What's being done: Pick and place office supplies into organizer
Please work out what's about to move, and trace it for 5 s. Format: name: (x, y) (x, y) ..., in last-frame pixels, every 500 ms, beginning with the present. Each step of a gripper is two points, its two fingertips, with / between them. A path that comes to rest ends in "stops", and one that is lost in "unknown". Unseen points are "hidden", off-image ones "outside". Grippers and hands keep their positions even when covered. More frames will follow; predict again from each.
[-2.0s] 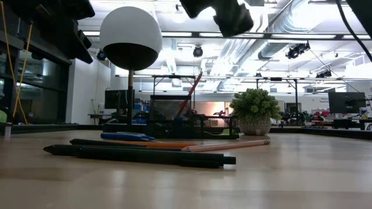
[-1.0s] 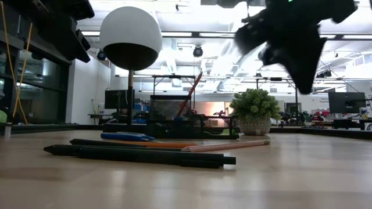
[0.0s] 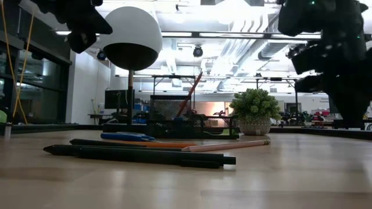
pink pencil: (226, 146) (226, 146) (226, 146) (226, 146) (226, 146) (226, 146) (226, 146) (233, 145) (227, 144) (221, 140) (218, 137)
robot's right gripper: (358, 126)/(354, 126) (298, 102)/(290, 104) (278, 117)/(262, 116) (272, 132)/(256, 130) (270, 137)/(254, 135) (275, 141)/(258, 138) (275, 145)/(261, 143) (270, 145)/(269, 144) (270, 144)/(270, 144) (259, 129)/(259, 129) (258, 123)/(258, 123)

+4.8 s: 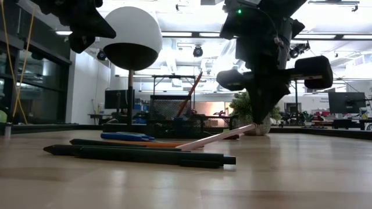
pink pencil: (217, 137) (221, 136) (221, 130) (211, 113) (222, 109) (228, 101) (238, 115) (249, 138) stops
robot's right gripper: (256, 123)/(256, 123) (260, 122)/(260, 122) (260, 109)/(260, 109) (244, 77)/(244, 77) (251, 63)/(251, 63) (238, 50)/(238, 50) (223, 30)/(223, 30) (219, 25)/(219, 25) (235, 60)/(235, 60) (234, 104)/(241, 109) (238, 127)/(246, 129)

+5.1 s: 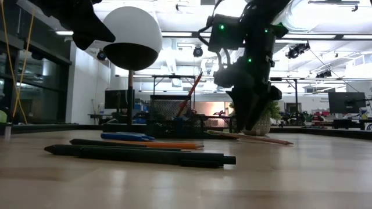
pink pencil: (249, 138) (249, 138) (253, 127) (237, 81) (198, 54) (176, 56) (170, 77) (165, 97) (163, 106) stops
robot's left gripper: (115, 40)/(115, 40) (114, 40)/(114, 40) (114, 40)/(114, 40) (114, 40)/(114, 40) (111, 43)/(111, 42) (110, 43)/(110, 43) (110, 43)/(110, 43) (109, 43)/(109, 43) (109, 43)/(109, 43) (108, 44)/(108, 44) (104, 38)/(104, 38)
robot's right gripper: (238, 131)/(246, 132) (236, 140)/(241, 140) (238, 129)/(238, 129) (243, 84)/(243, 84) (192, 50)/(192, 50) (170, 47)/(170, 47) (163, 66)/(163, 66) (163, 70)/(164, 72) (161, 62)/(162, 64) (169, 49)/(170, 53) (186, 59)/(187, 62)

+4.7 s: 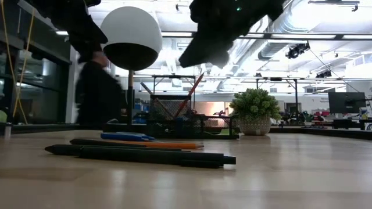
black click pen: (155, 157) (155, 157) (155, 157) (155, 157) (155, 157) (155, 157) (155, 157) (155, 157) (150, 157) (138, 157) (138, 156)
robot's left gripper: (107, 42)/(107, 42) (102, 36)/(102, 36) (84, 19)/(84, 19) (53, 12)/(53, 12) (51, 23)/(51, 23) (54, 24)/(54, 24) (54, 24)/(53, 24) (54, 24)/(54, 24) (54, 24)/(54, 24) (58, 26)/(58, 26) (59, 27)/(58, 27)
robot's right gripper: (177, 58)/(178, 62) (192, 57)/(192, 60) (191, 20)/(191, 24) (186, 57)/(187, 61) (217, 104)/(218, 104) (206, 121)/(213, 125) (197, 124)/(206, 128) (209, 138)/(216, 140) (207, 154)/(214, 156) (207, 178)/(212, 177) (206, 185)/(207, 185)

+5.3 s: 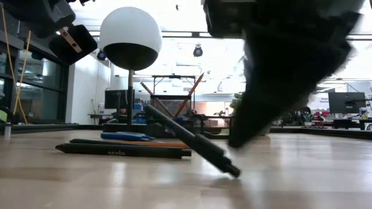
black click pen: (193, 142) (232, 155) (248, 161) stops
black pen with white logo: (123, 150) (123, 150) (123, 150) (123, 150) (123, 150) (123, 150) (124, 150) (134, 140) (155, 116) (176, 91) (190, 67)
robot's left gripper: (50, 25)/(50, 25) (45, 28)/(45, 28) (53, 32)/(53, 32) (53, 32)/(53, 32) (55, 35)/(55, 35) (59, 40)/(59, 40) (59, 40)/(59, 40) (59, 40)/(59, 40) (50, 41)/(50, 41) (34, 46)/(34, 46) (28, 45)/(28, 45)
robot's right gripper: (230, 147)/(230, 147) (222, 122)/(222, 122) (206, 115)/(206, 115) (171, 110)/(176, 116) (160, 104)/(165, 110) (152, 133)/(159, 135) (169, 167)/(172, 166) (173, 169)/(174, 169) (183, 115)/(183, 116) (202, 93)/(203, 93) (209, 66)/(209, 66)

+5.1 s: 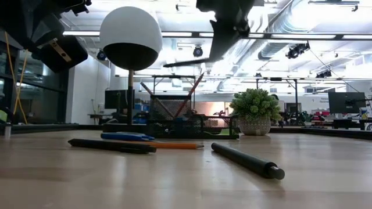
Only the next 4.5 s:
black pen with white logo: (192, 62) (188, 60) (182, 73) (176, 78) (173, 88) (176, 102) (178, 108) stops
robot's left gripper: (28, 45)/(28, 45) (31, 46)/(31, 46) (31, 46)/(31, 46) (31, 46)/(31, 46) (33, 47)/(33, 47) (33, 47)/(33, 47) (34, 48)/(34, 47) (39, 41)/(39, 41) (45, 33)/(45, 33) (86, 50)/(85, 50)
robot's right gripper: (210, 61)/(210, 61) (203, 55)/(203, 55) (200, 69)/(200, 69) (191, 66)/(191, 66) (189, 72)/(189, 72) (188, 86)/(185, 84) (187, 74)/(183, 70) (197, 34)/(196, 33) outside outside

